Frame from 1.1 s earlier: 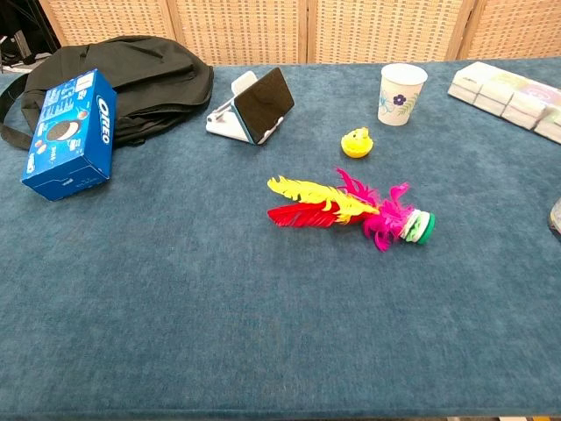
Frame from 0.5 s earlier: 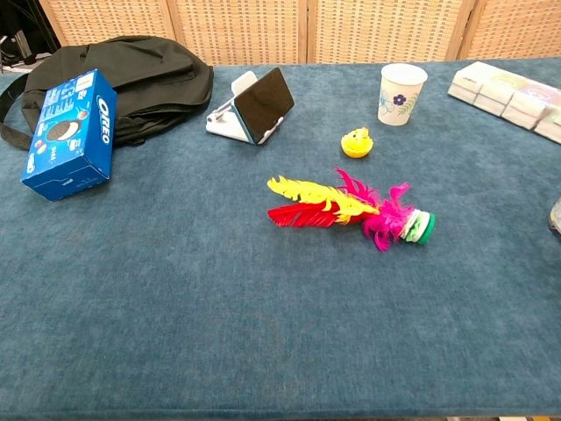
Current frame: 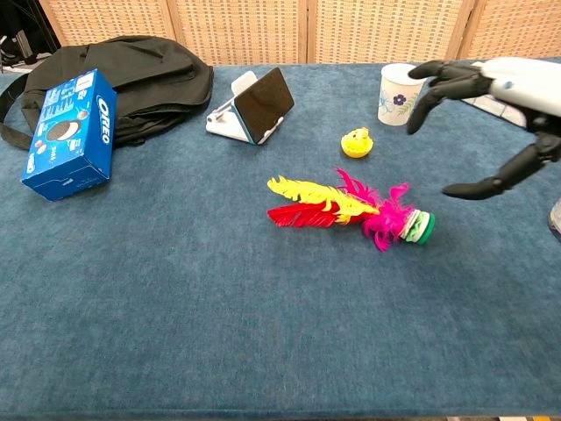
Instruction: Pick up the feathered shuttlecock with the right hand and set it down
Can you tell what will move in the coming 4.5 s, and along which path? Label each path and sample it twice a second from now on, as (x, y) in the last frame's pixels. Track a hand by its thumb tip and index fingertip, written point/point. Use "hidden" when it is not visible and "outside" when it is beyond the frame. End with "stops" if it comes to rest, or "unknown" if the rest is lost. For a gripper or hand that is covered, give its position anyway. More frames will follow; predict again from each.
colorful feathered shuttlecock: (356, 210) (356, 210) (356, 210) (356, 210) (356, 209) (354, 208) (297, 182) (297, 140) (370, 154) (388, 167)
five-fingered robot hand: (444, 190)/(410, 132) (341, 212)/(316, 165) (300, 212)/(282, 172) (300, 205)/(291, 176) (306, 195)/(311, 183) (306, 190)/(313, 183) (278, 149)/(288, 140) (308, 107)/(319, 96) (385, 151)/(399, 137) (416, 169)/(391, 63)

